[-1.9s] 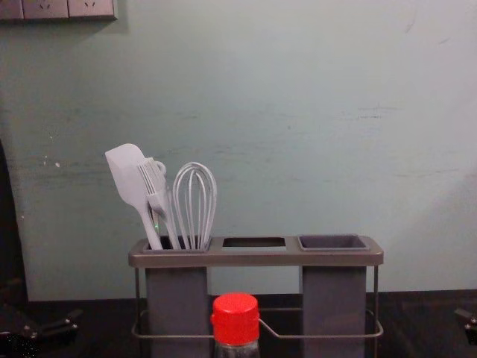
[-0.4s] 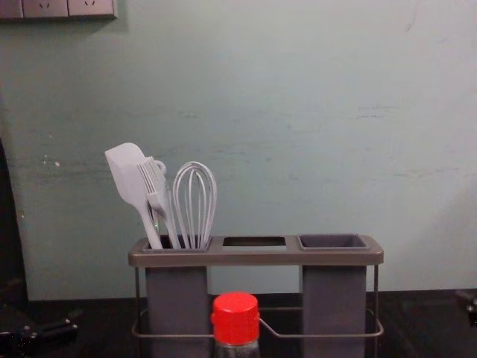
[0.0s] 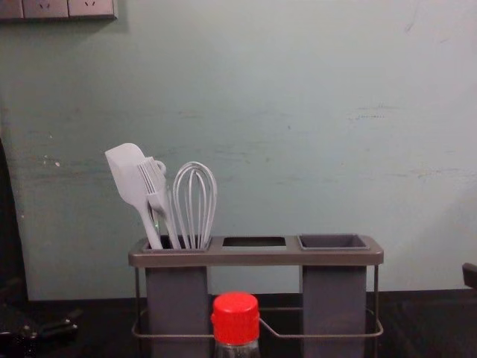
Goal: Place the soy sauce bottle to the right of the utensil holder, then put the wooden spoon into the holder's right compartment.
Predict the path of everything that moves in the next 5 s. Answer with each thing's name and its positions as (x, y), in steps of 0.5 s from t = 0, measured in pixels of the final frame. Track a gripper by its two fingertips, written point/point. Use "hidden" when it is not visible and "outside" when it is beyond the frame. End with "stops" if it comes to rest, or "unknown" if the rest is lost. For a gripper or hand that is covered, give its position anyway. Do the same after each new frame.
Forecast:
glass soy sauce bottle with red cap: (236, 347) (236, 347) (236, 347) (236, 347) (236, 347) (236, 347) (236, 347) (236, 347) (274, 337) (322, 324) (381, 315)
robot's right gripper: (469, 274)/outside (433, 285)/(475, 248) (336, 345)/(370, 297) outside/(302, 326) outside/(266, 310) outside/(236, 302) (191, 355)/(232, 301) (202, 339)/(224, 311) (206, 336)/(223, 314) (253, 287)/(268, 268) (433, 265)/(444, 250)

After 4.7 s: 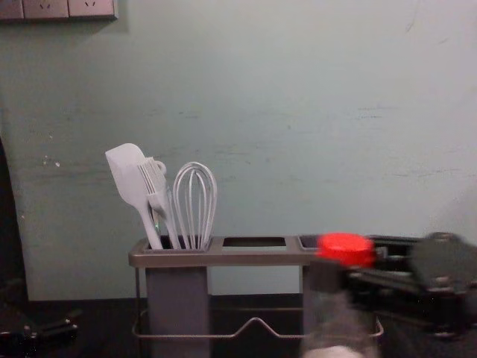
glass soy sauce bottle with red cap: (341, 319) (407, 313) (474, 306) (444, 297) (429, 292) (421, 304) stops
robot's right gripper: (315, 272)/(328, 254) (472, 260)/outside (476, 246)/outside (428, 240)/(441, 233) (411, 239)/(425, 232) (402, 249)/(416, 242) (398, 251)/(417, 241) (391, 255)/(425, 237) (397, 246)/(433, 226) (395, 178)/(434, 152) (331, 212)/(369, 178)

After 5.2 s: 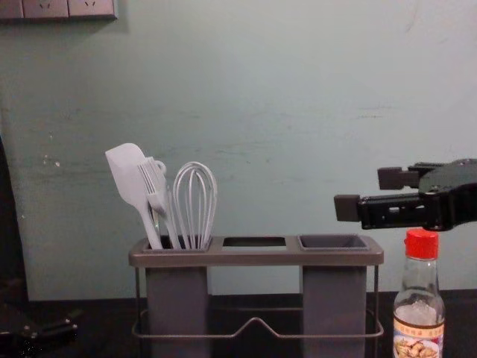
robot's right gripper: (341, 210)/(381, 180) (299, 308)/(343, 271) outside outside outside outside outside outside outside outside outside

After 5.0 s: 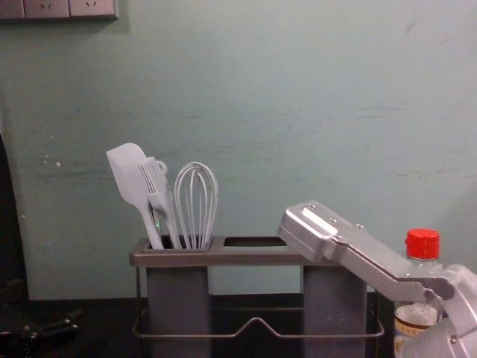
wooden spoon: hidden (304, 355) (323, 338) (341, 276) (332, 191) (314, 121) (309, 132) (307, 146) (319, 165) (330, 184) (329, 219)
robot's right gripper: outside outside (272, 329)/(316, 292) (269, 236)/(316, 203) (265, 99)/(316, 80) (256, 59)/(304, 43) (254, 61)/(299, 46) (253, 92)/(296, 76) (271, 110)/(313, 93) (289, 128)/(331, 107) (296, 167)/(337, 145)

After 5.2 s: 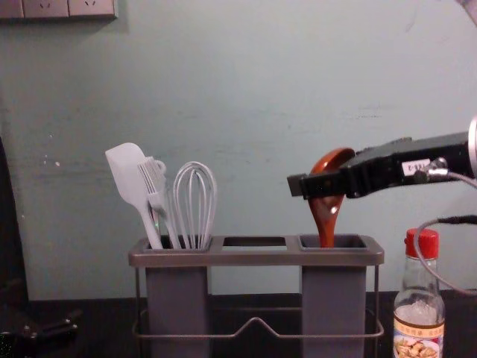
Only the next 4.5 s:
wooden spoon: (328, 235) (325, 252) (327, 251) (356, 251) stops
robot's right gripper: (296, 187)/(337, 165) (295, 207)/(336, 184) (293, 209)/(340, 183) (298, 185)/(349, 158) (357, 146)/(419, 118) (450, 212)/outside (476, 315)/outside (462, 342)/outside stops

